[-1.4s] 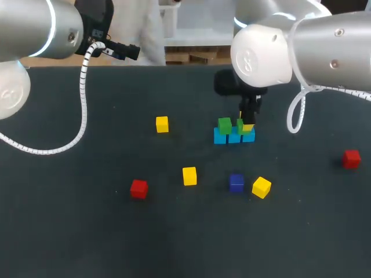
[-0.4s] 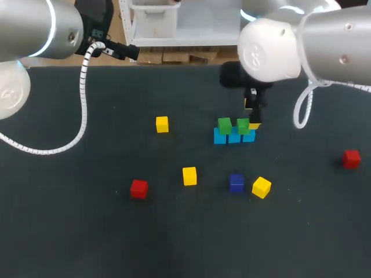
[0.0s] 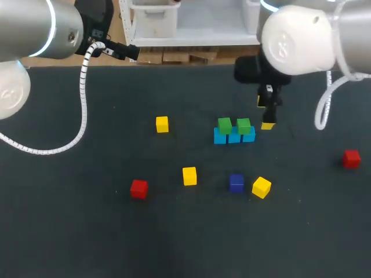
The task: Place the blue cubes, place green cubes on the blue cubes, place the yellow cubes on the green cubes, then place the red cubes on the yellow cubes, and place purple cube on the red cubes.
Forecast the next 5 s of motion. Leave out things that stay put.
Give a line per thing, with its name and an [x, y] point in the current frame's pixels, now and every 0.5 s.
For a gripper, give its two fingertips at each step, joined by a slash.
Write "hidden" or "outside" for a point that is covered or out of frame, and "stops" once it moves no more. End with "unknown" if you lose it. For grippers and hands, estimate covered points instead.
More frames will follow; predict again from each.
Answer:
yellow cube: [261, 188] [261, 188] [261, 188] [261, 188] [263, 181] [265, 167] [265, 140] [245, 133] [238, 125] [237, 122] [237, 119]
robot's right gripper: [266, 127]/[262, 107] [273, 153]/[276, 130] [269, 177]/[277, 154] [264, 193]/[274, 167] [263, 188]/[268, 176] [269, 176]/[269, 166] [269, 146]/[266, 136] [249, 138]/[246, 128] [241, 130]/[239, 120] [240, 128]/[238, 119] [240, 124]/[238, 115]

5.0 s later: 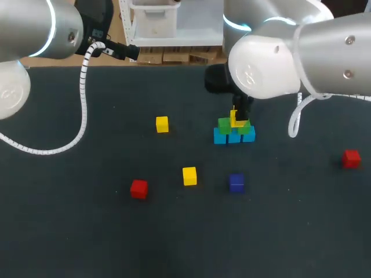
robot's right gripper: [240, 124]/[238, 115] [238, 123]/[237, 115] [238, 123]/[237, 115] [239, 130]/[236, 111] [242, 124]/[239, 101] [249, 119]/[249, 97] [278, 95]/[284, 72] [299, 71]/[311, 53] [315, 60]/[332, 42] [333, 59]/[351, 41] [336, 61]/[355, 45]

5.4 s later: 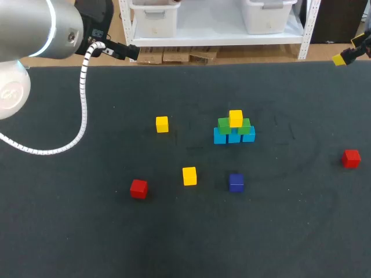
robot's left gripper: [105, 39]/[136, 53] [126, 51]/[149, 73] [144, 65]/[154, 93] [157, 83]/[152, 109] [168, 96]/[166, 118] [175, 104]/[177, 123] [167, 104]/[170, 127] [165, 107]/[168, 131] [166, 108]/[168, 132] [166, 115]/[164, 140] [163, 116]/[162, 140]

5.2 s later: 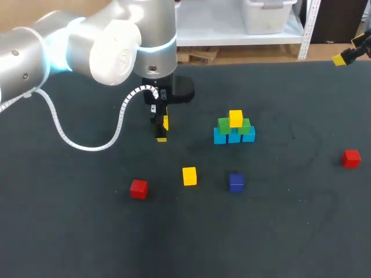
yellow cube: [162, 123] [162, 124] [162, 125] [164, 122] [169, 115] [174, 108] [187, 104] [204, 102] [214, 104] [218, 109] [221, 114]
robot's left gripper: [164, 116]/[162, 139] [169, 109]/[167, 133] [161, 112]/[159, 137] [163, 114]/[161, 137] [163, 118]/[161, 133] [169, 111]/[169, 119] [191, 93]/[192, 100] [207, 95]/[208, 103] [214, 99]/[216, 107] [218, 103]/[219, 112] [221, 108]/[222, 117]

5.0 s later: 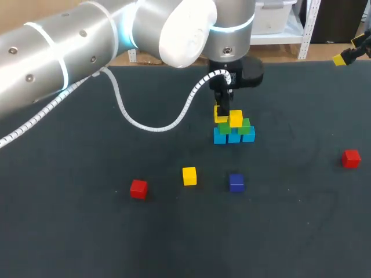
robot's left gripper: [221, 108]/[222, 117] [221, 110]/[222, 118] [221, 113]/[222, 121] [222, 113]/[223, 122] [223, 114]/[224, 122] [223, 109]/[225, 127] [208, 103]/[213, 130] [192, 110]/[200, 138] [183, 119]/[190, 148] [189, 141]/[193, 172] [185, 155]/[189, 185]

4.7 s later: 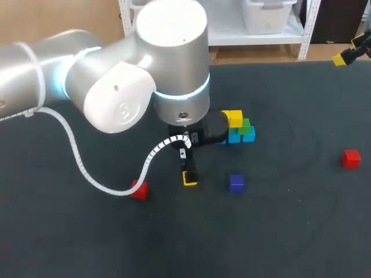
yellow cube: [190, 176] [190, 176] [190, 177] [190, 178] [209, 161] [232, 140] [259, 123] [284, 128] [299, 124] [303, 122] [305, 121]
robot's left gripper: [188, 149]/[192, 180] [187, 156]/[190, 186] [190, 166]/[191, 179] [190, 169]/[190, 179] [201, 149]/[200, 159] [231, 128]/[228, 137] [263, 112]/[256, 121] [290, 121]/[283, 129] [310, 104]/[289, 126] [244, 66]/[231, 98] [158, 57]/[160, 92]

